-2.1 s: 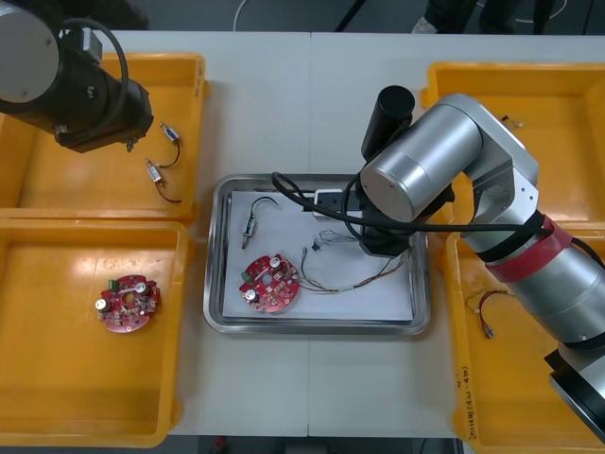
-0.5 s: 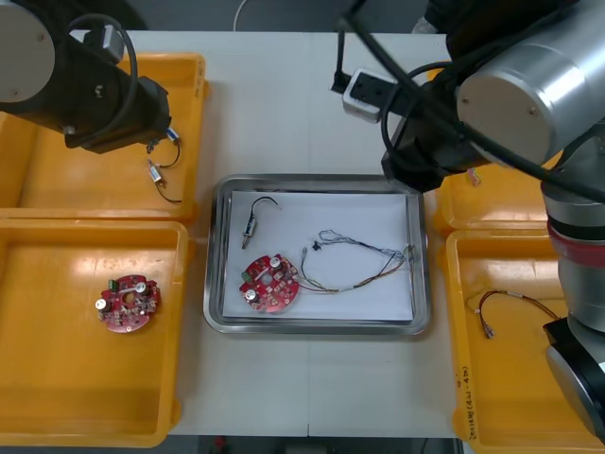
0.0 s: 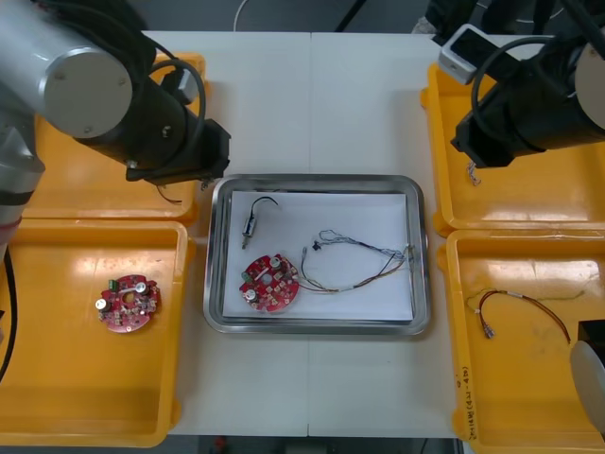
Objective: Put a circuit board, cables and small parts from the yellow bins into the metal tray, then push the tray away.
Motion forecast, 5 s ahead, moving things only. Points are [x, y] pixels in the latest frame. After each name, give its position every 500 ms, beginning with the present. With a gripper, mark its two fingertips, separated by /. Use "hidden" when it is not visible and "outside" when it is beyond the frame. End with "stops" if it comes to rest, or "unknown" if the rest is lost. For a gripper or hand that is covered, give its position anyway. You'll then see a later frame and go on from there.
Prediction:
small silver solenoid with wire: [207, 168] [265, 187] [266, 205] [272, 217] [274, 221] stops
robot's left gripper: [220, 175]/[210, 176] [278, 194]/[268, 195] [278, 213]/[269, 214] [288, 217]/[261, 218] [283, 213]/[254, 213] [239, 180]/[206, 183] [169, 168]/[136, 174] [91, 207]/[57, 213] [62, 249]/[27, 256] [48, 268]/[12, 271] [48, 268]/[12, 271]
robot's right gripper: [458, 145]/[484, 118] [541, 188]/[572, 170] [553, 241]/[587, 231] [560, 273]/[595, 270] [576, 281]/outside [579, 284]/outside [578, 284]/outside [573, 277]/outside [508, 234]/[539, 225] [418, 231]/[443, 209] [375, 273]/[390, 242]

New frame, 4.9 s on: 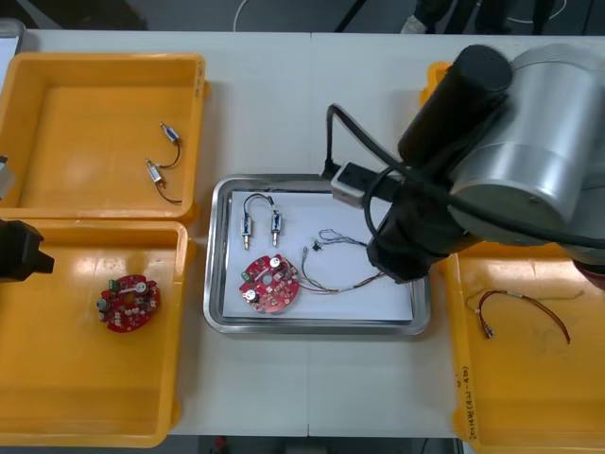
metal tray: [317, 253] [317, 253] [317, 253] [317, 253] [317, 253] [317, 253] [317, 253] [317, 252] [315, 241] [310, 218] [310, 195]
small silver solenoid with wire: [274, 221] [274, 221] [274, 221] [274, 221] [274, 221] [274, 221] [274, 221] [276, 220] [275, 210] [271, 189] [273, 168]
robot's right gripper: [378, 264]/[395, 235] [349, 290]/[354, 256] [330, 321]/[329, 287] [326, 333]/[325, 299] [320, 342]/[320, 309] [322, 354]/[322, 321] [315, 351]/[316, 318] [316, 334]/[317, 324] [310, 323]/[311, 313] [313, 293]/[313, 284] [310, 271]/[310, 262]

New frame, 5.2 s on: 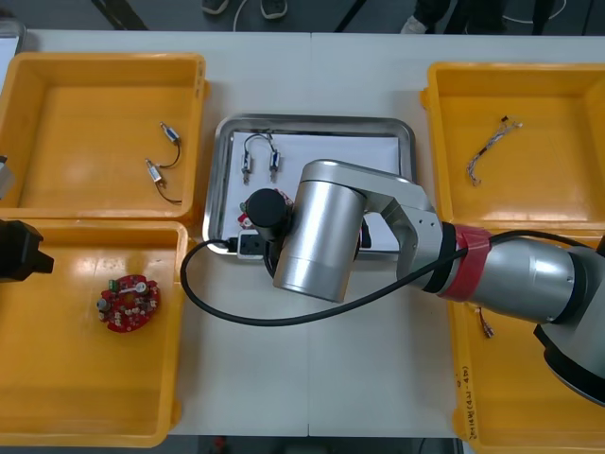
metal tray: [310, 186] [309, 167] [308, 147] [306, 128] [313, 111] [322, 95] [320, 92] stops
small silver solenoid with wire: [273, 159] [271, 141] [269, 124] [268, 106] [277, 89] [287, 71] [286, 67] [285, 66] hidden [285, 66] [285, 66]
robot's right gripper: [308, 258]/[309, 250] [305, 232]/[305, 224] [301, 212]/[301, 205] [305, 193]/[305, 186] [311, 175]/[311, 168] [318, 156]/[318, 149] [315, 150]/[315, 143] [313, 150]/[314, 139] [317, 163]/[319, 135] [334, 166]/[343, 137] [377, 155]/[400, 130]

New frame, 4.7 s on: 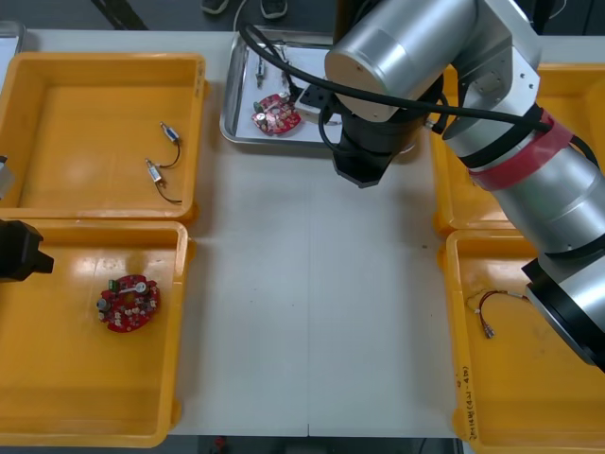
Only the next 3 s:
robot's right gripper: [356, 176]/[372, 149] [402, 144]/[428, 121] [488, 170]/[520, 161] [562, 207]/[598, 204] [575, 250]/outside [587, 272]/outside [587, 275]/outside

